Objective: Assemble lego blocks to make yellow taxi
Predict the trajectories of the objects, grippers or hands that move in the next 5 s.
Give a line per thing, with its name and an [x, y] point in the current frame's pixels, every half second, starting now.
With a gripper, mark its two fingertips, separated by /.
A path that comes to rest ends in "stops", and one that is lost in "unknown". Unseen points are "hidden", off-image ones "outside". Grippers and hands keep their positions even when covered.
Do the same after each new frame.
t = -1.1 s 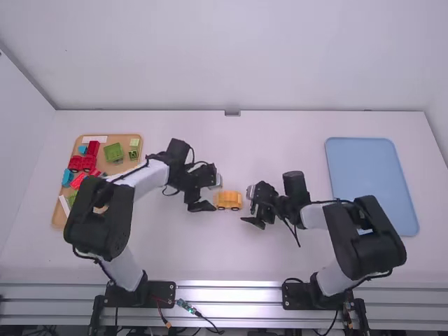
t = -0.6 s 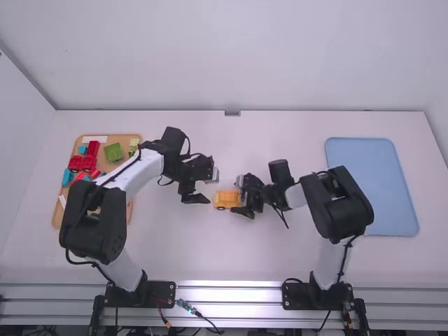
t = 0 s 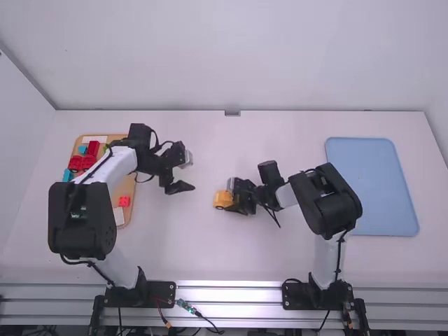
yellow lego taxi: [227, 200] [268, 181] [300, 180] [333, 180] [352, 179] hidden hidden [352, 180] stops
robot's left gripper: [192, 162]/[194, 187] [196, 157]/[202, 183] [195, 156]/[204, 180] [194, 154]/[205, 178] [180, 155]/[199, 168] [171, 165]/[197, 168] [162, 159]/[185, 160] [147, 155]/[165, 156] [148, 166]/[156, 167] [152, 195]/[152, 195] [153, 209]/[153, 209]
robot's right gripper: [226, 207]/[227, 192] [264, 182]/[273, 170] [335, 167]/[352, 163] [345, 179]/[361, 179] [344, 172]/[373, 175] [309, 171]/[338, 169] [301, 168]/[327, 165] [307, 166]/[326, 166] [315, 171]/[324, 172] [315, 198]/[315, 198] [316, 201]/[316, 201]

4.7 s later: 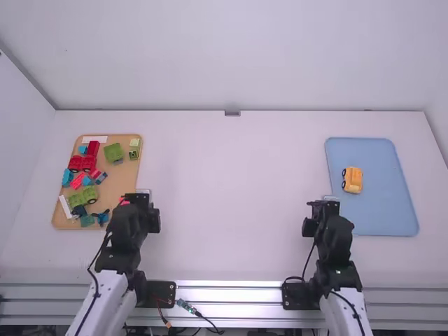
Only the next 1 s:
robot's left gripper: [152, 204]/[152, 204] [151, 205]/[151, 205] [147, 197]/[147, 197]
robot's right gripper: [313, 205]/[313, 205] [317, 198]/[317, 198] [322, 193]/[322, 193]

